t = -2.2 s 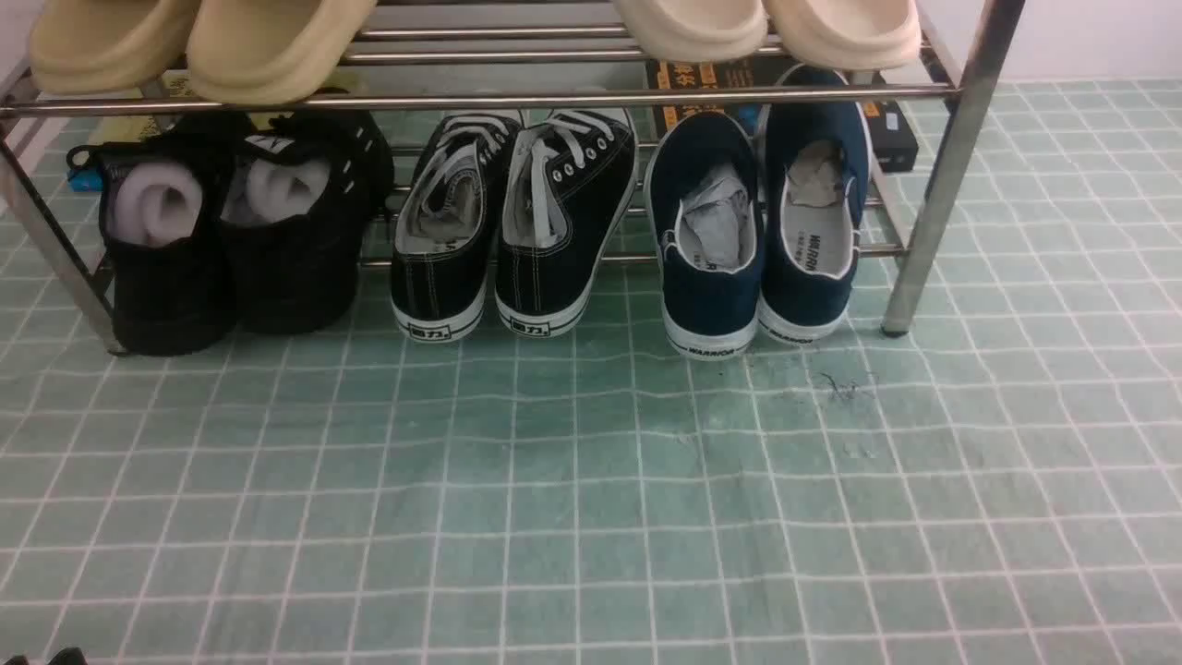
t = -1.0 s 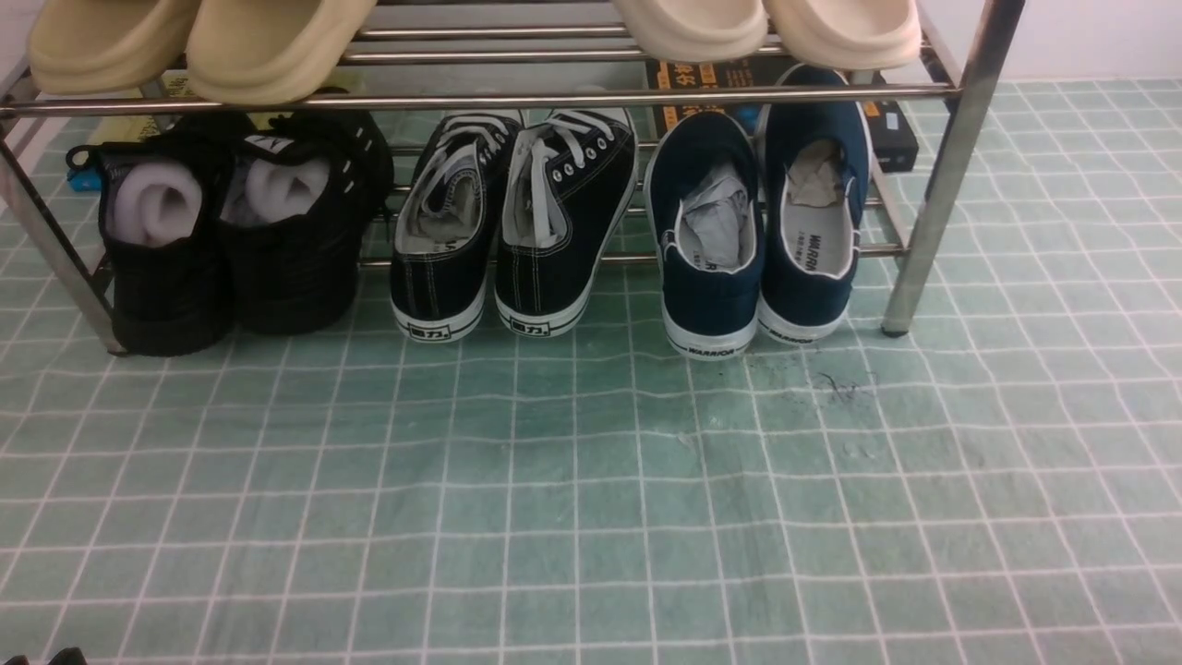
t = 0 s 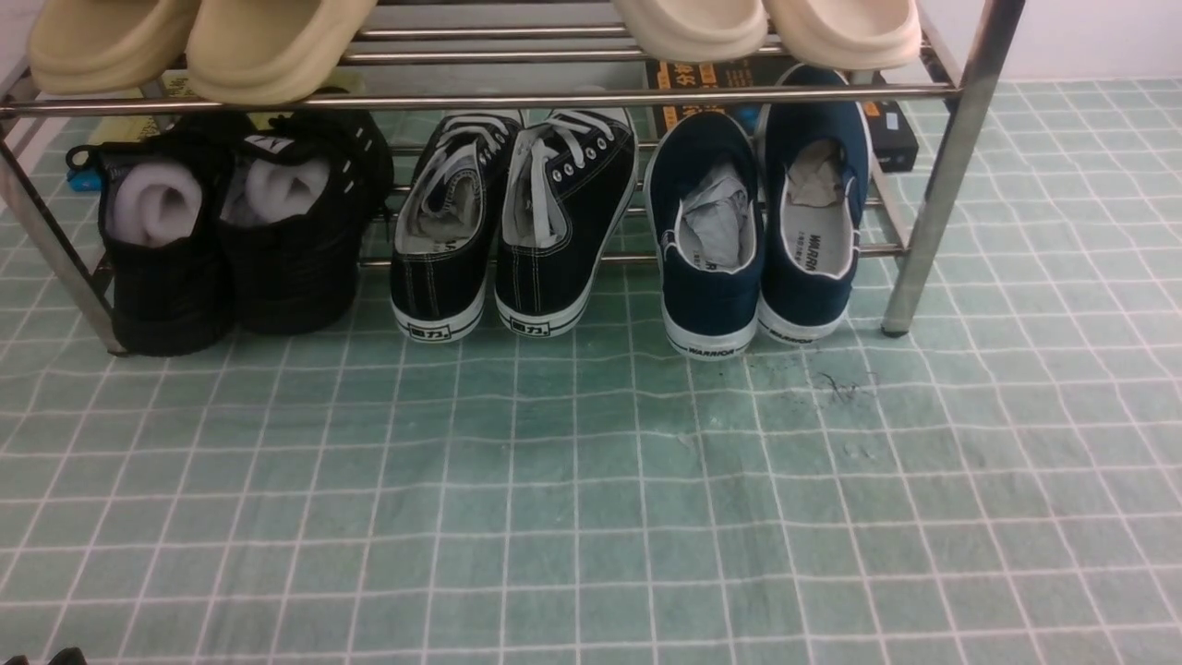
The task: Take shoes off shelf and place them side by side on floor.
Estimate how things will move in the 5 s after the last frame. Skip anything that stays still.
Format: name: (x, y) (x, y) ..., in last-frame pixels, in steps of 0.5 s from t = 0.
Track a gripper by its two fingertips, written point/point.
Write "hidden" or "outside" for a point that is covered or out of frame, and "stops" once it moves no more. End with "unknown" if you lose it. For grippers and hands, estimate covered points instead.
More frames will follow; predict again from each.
navy slip-on shoe: (706, 231) (706, 231) (706, 231) (710, 233) (717, 236) (770, 281) (848, 403) (814, 453) (737, 569) (737, 543) (737, 517)
navy slip-on shoe: (813, 207) (813, 207) (813, 207) (815, 208) (818, 209) (888, 283) (800, 272) (790, 288) (759, 334) stops
robot's right gripper: outside (1067, 528)/(1069, 528) (753, 310)/(781, 303) (642, 252)/(693, 244) (673, 264)/(679, 263) (726, 266)/(733, 264) (824, 444)/(831, 442) (763, 521)/(771, 520) outside (665, 609)/(673, 608) (767, 607)/(775, 603)

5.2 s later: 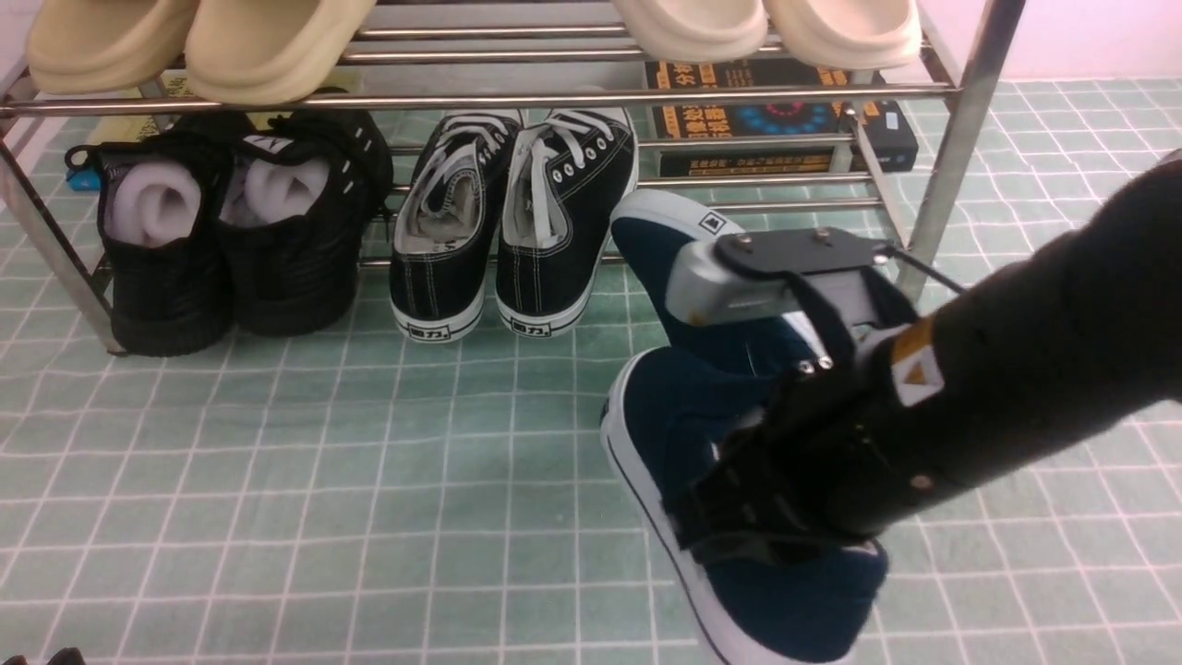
navy slip-on shoe: (737, 506) (700, 509) (663, 511) stops
navy slip-on shoe: (754, 342) (753, 343) (752, 345) (760, 341) (770, 336) (778, 326) (818, 381) (851, 418) (824, 450) (797, 478) (796, 486)
robot's right gripper: (699, 548)/(707, 546) (633, 529)/(641, 526) (611, 546)/(644, 538) (713, 455)/(791, 410) (766, 405)/(839, 357) (787, 366)/(855, 327) (865, 394)/(884, 385) (889, 463)/(912, 461) (864, 480)/(885, 481) (836, 491)/(882, 494) (849, 325)/(898, 315)

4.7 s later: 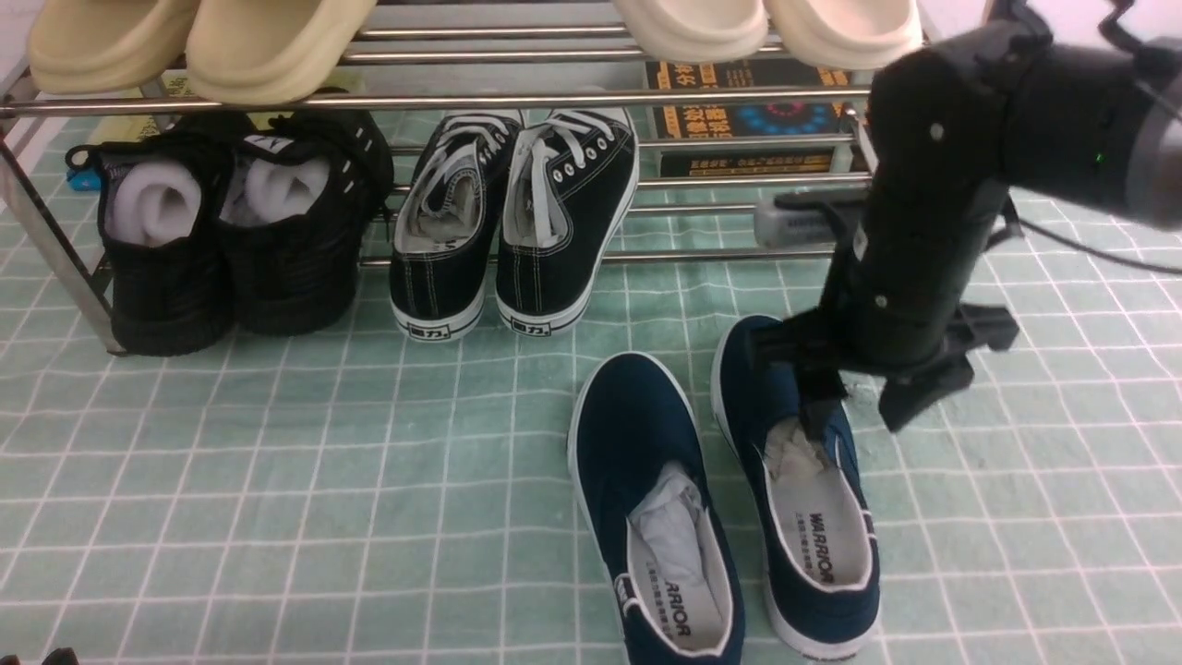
robot's right gripper: (811, 437)/(884, 432) (1013, 299)/(1021, 297) (1115, 433)/(1115, 433) (1141, 481)/(1142, 480) (1144, 503)/(1146, 502) outside outside outside outside outside outside

